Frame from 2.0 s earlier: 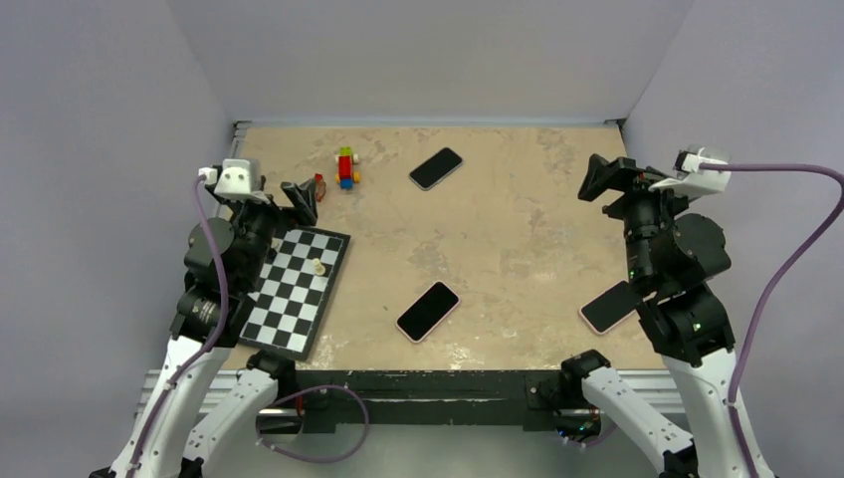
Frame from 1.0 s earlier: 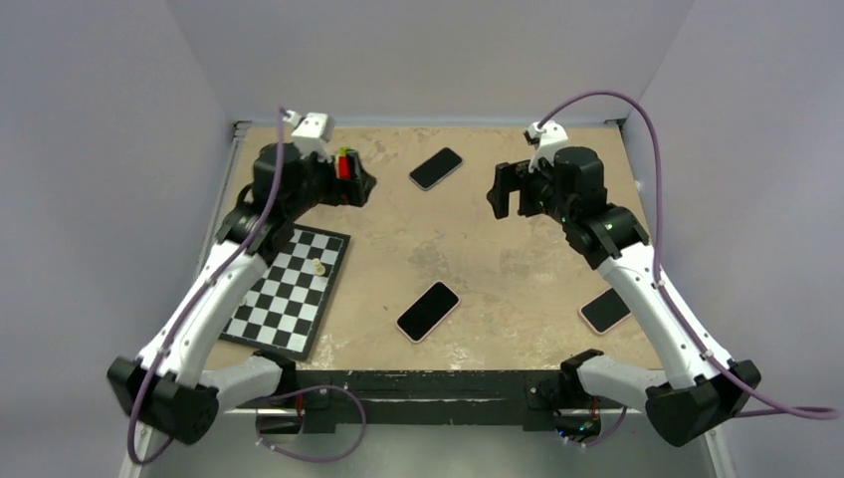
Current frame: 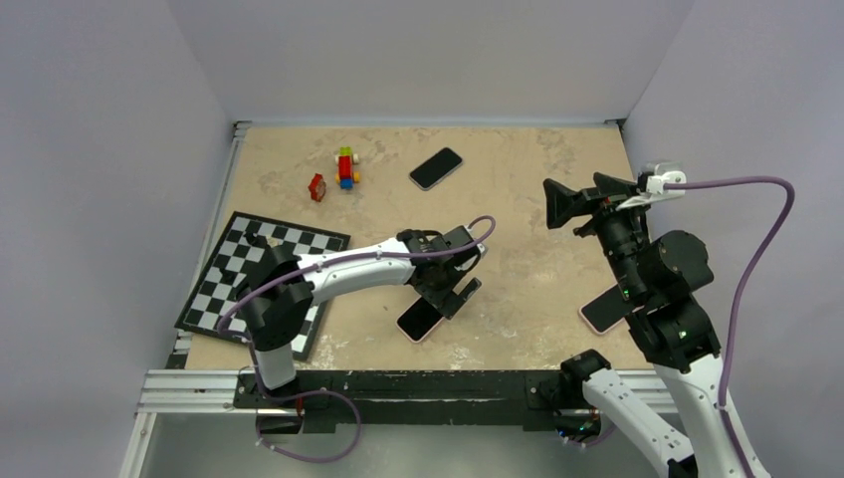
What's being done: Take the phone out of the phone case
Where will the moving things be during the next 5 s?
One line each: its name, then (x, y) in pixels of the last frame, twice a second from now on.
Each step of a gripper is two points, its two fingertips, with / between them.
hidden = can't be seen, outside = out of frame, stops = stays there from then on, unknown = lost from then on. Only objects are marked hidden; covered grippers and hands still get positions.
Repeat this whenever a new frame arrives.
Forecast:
black smartphone: (429, 312) (429, 312) (431, 314) (428, 301) (422, 281) (420, 272) (421, 271) (424, 263) (438, 218) (444, 203) (441, 207)
pink phone case: (429, 312) (429, 312) (431, 314) (428, 301) (422, 281) (420, 272) (421, 271) (424, 263) (438, 218) (444, 203) (441, 207)
robot's left gripper: (421, 287)/(449, 313) (417, 297)/(445, 322) (422, 302)/(444, 323) (410, 278)/(433, 301) (399, 240)/(424, 266) (402, 240)/(426, 267) (405, 243)/(427, 271) (387, 233)/(423, 259) (369, 220)/(398, 212) (408, 212)/(420, 205) (427, 205)/(428, 205)
robot's right gripper: (547, 177)/(594, 171) (548, 180)/(595, 174) (553, 183)/(599, 176) (587, 175)/(632, 189) (502, 194)/(539, 194) (434, 239)/(450, 231) (416, 255)/(425, 252) (423, 248)/(424, 248) (448, 214)/(448, 214) (452, 207)/(451, 207) (452, 206)/(450, 207)

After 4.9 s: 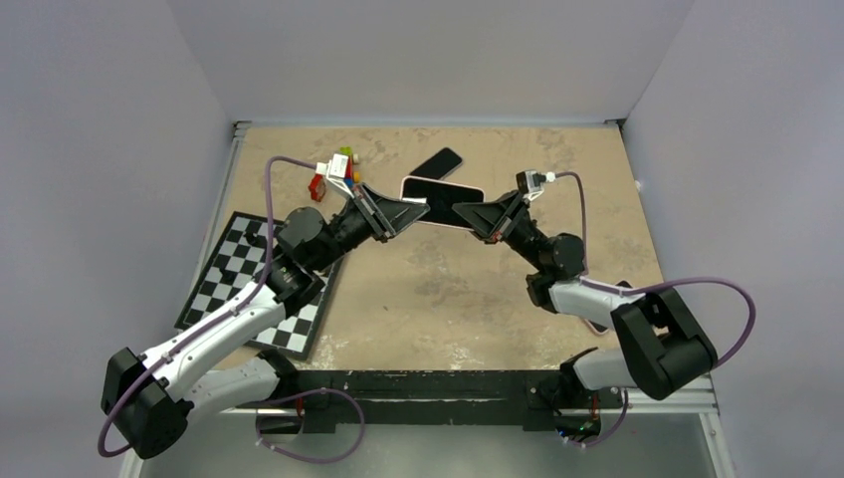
black smartphone: (442, 203) (439, 234) (438, 254) (436, 238) (431, 231) (416, 222) (412, 228) (410, 232) (412, 238) (413, 247) (407, 238)
pink phone case: (442, 203) (439, 234) (438, 254) (436, 238) (431, 231) (416, 222) (412, 228) (410, 232) (412, 238) (413, 247) (407, 238)
robot's left gripper: (427, 206)/(428, 205) (421, 223)/(422, 224) (422, 244)/(423, 246) (426, 217)/(427, 218) (429, 203)/(430, 204) (410, 196)/(411, 197) (409, 206)/(409, 207) (409, 206)/(409, 207) (412, 211)/(411, 210) (421, 222)/(420, 221) (409, 203)/(409, 204)
robot's right gripper: (451, 206)/(450, 207) (437, 235)/(440, 223) (436, 265)/(436, 264) (432, 250)/(432, 249) (430, 237)/(429, 234) (440, 243)/(450, 228) (439, 273)/(437, 258) (429, 273)/(428, 268) (433, 278)/(433, 277) (432, 293)/(431, 292) (427, 281)/(426, 262)

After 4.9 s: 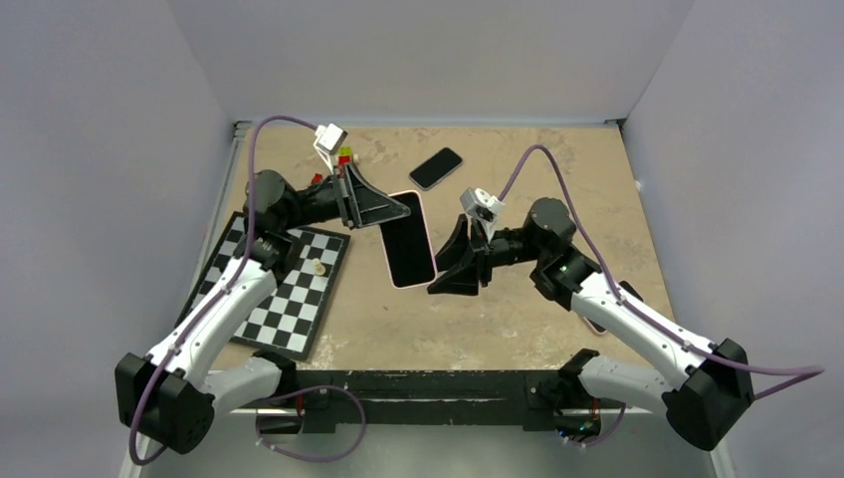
black smartphone: (406, 239) (409, 235) (409, 233) (407, 235) (406, 232) (401, 224) (399, 219) (399, 220) (399, 217) (410, 189) (414, 182)
pink phone case: (406, 239) (409, 235) (409, 233) (407, 235) (406, 232) (401, 224) (399, 219) (399, 220) (399, 217) (410, 189) (414, 182)
robot's left gripper: (411, 208)/(411, 209) (415, 200)/(416, 202) (415, 205)/(415, 207) (414, 206)/(414, 208) (417, 204)/(417, 204) (416, 194)/(415, 194) (417, 185)/(416, 185) (420, 188)/(420, 188) (413, 181)/(412, 181) (407, 149)/(406, 148) (408, 143)/(407, 142)
robot's right gripper: (427, 287)/(423, 271) (420, 274)/(419, 262) (428, 293)/(421, 278) (420, 281)/(419, 279) (419, 282)/(418, 279) (412, 276)/(410, 273) (402, 264)/(401, 260) (406, 258)/(406, 254) (409, 263)/(414, 237) (411, 244)/(425, 220) (412, 228)/(420, 208)

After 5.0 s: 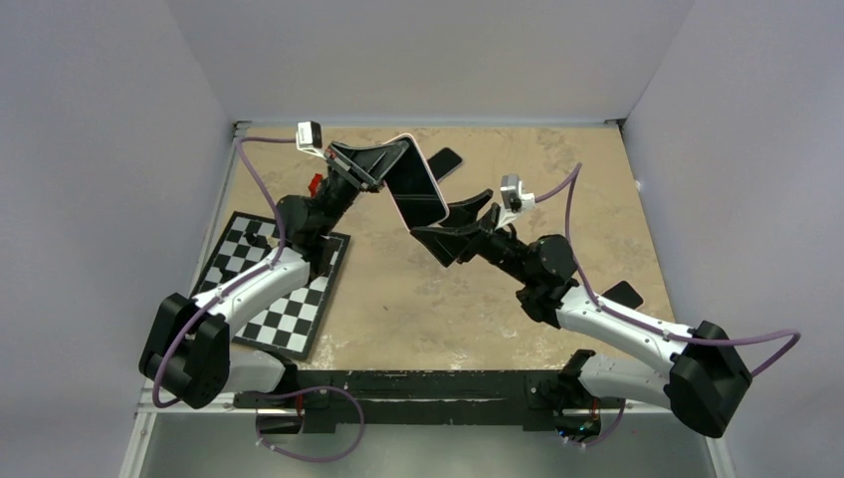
black smartphone: (414, 182) (415, 182) (411, 183) (405, 185) (405, 195) (407, 209) (406, 217) (408, 217) (409, 226) (409, 227) (417, 224)
pink phone case: (414, 182) (415, 182) (411, 183) (405, 185) (405, 195) (407, 209) (406, 217) (408, 217) (409, 225) (409, 227) (417, 224)
robot's left gripper: (408, 142)/(406, 142) (408, 143)/(407, 142) (406, 141)/(405, 140) (400, 147)/(398, 145) (409, 161)/(408, 159) (410, 170)/(410, 169) (411, 180)/(411, 179) (416, 178)/(416, 177) (424, 197)/(425, 196) (424, 196)/(425, 196) (412, 220)/(412, 230)
robot's right gripper: (412, 227)/(421, 208) (403, 231)/(410, 215) (401, 225)/(402, 223) (398, 223)/(400, 219) (411, 254)/(429, 221) (434, 257)/(443, 241) (431, 255)/(433, 246) (425, 248)/(428, 241) (416, 251)/(417, 247) (415, 248)/(415, 248) (427, 241)/(427, 241)

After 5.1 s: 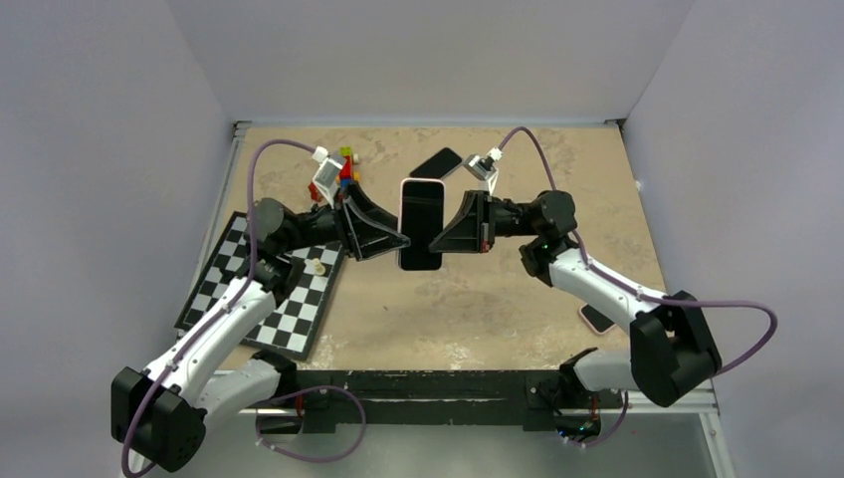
black smartphone: (421, 224) (429, 231) (429, 231) (429, 231) (426, 230) (422, 220) (426, 216) (433, 216) (439, 217) (448, 231) (533, 197)
pink phone case: (421, 224) (429, 231) (429, 231) (427, 231) (424, 229) (406, 220) (397, 226) (394, 239) (392, 252) stops
robot's left gripper: (410, 228)/(410, 240) (412, 250)/(404, 262) (409, 256)/(407, 266) (409, 261)/(408, 267) (413, 260)/(412, 265) (391, 230)/(394, 231) (383, 255)/(387, 255) (386, 263)/(390, 261) (345, 249)/(380, 242) (342, 174)/(380, 174) (330, 181)/(368, 185)
robot's right gripper: (429, 244)/(429, 244) (438, 252)/(438, 252) (438, 252)/(438, 252) (437, 253)/(437, 252) (434, 256)/(434, 256) (421, 240)/(421, 240) (442, 231)/(443, 231) (446, 235)/(446, 235) (443, 236)/(443, 236) (443, 249)/(443, 249) (525, 201)/(525, 201)

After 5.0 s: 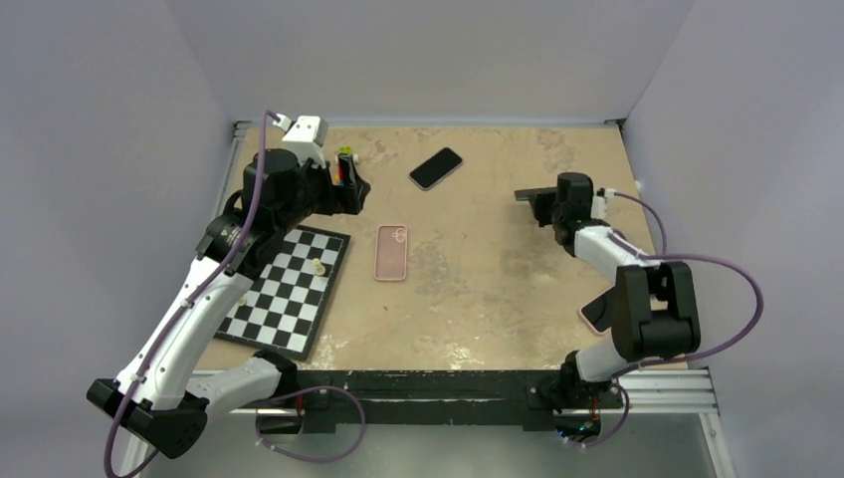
black smartphone: (541, 194) (578, 186) (591, 179) stops
robot's left gripper: (329, 181)/(368, 185) (330, 183)/(368, 187) (330, 183)/(368, 187) (330, 182)/(368, 187) (351, 189)/(388, 196) (388, 206)/(421, 207) (398, 183)/(427, 171) (407, 171)/(426, 151) (420, 180)/(444, 162) (425, 198)/(456, 190) (379, 171)/(415, 163)
robot's right gripper: (532, 197)/(532, 198) (571, 182)/(571, 182) (584, 174)/(583, 180) (587, 172)/(591, 200) (511, 202)/(532, 216) (484, 215)/(503, 221) (493, 213)/(512, 215) (500, 220)/(520, 221) (501, 221)/(520, 222) (497, 223)/(516, 227) (474, 184)/(502, 194)

